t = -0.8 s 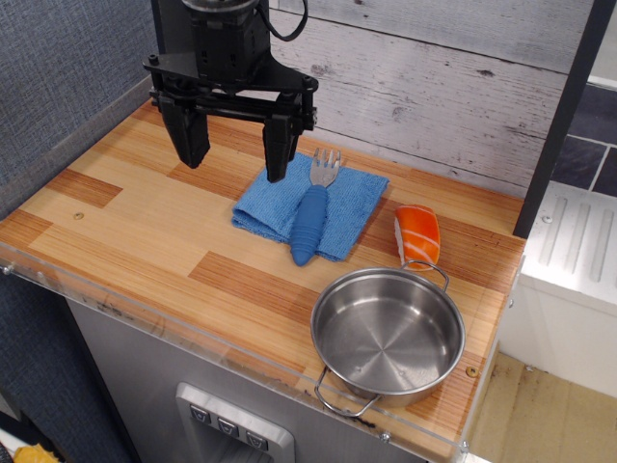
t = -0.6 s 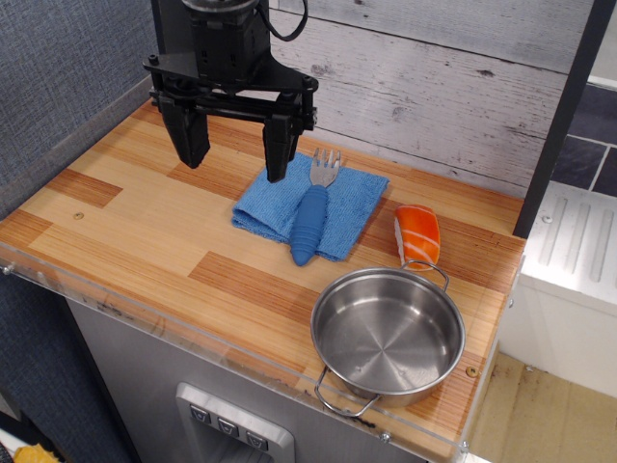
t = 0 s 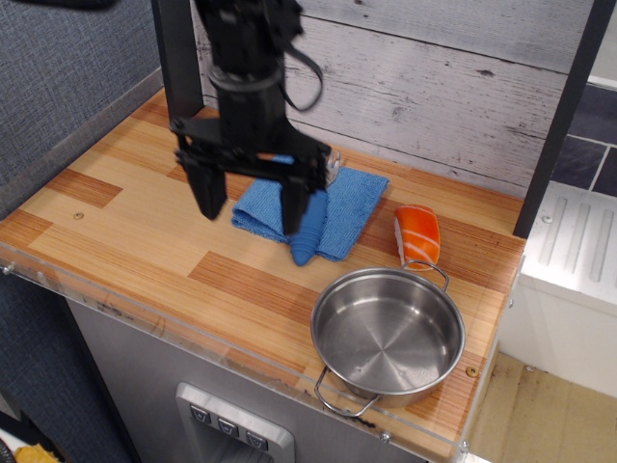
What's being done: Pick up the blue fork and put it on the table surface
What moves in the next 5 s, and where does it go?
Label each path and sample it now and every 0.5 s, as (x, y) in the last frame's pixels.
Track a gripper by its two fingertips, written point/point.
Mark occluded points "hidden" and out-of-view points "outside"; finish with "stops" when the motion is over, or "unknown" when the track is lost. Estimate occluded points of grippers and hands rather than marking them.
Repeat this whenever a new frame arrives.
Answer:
blue-handled fork: (313, 208) (313, 208) (312, 208) (312, 208) (310, 199) (250, 148) (186, 139) (153, 177) (126, 197) (118, 202) (140, 213)
black robot gripper: (212, 219)/(290, 235) (240, 257)/(311, 273) (255, 262)/(309, 274) (270, 266)/(308, 275) (275, 260)/(305, 267) (211, 188)/(244, 194) (139, 163)/(171, 167) (95, 205)/(122, 210) (61, 234)/(84, 241) (57, 250)/(82, 257) (88, 269)/(134, 280)

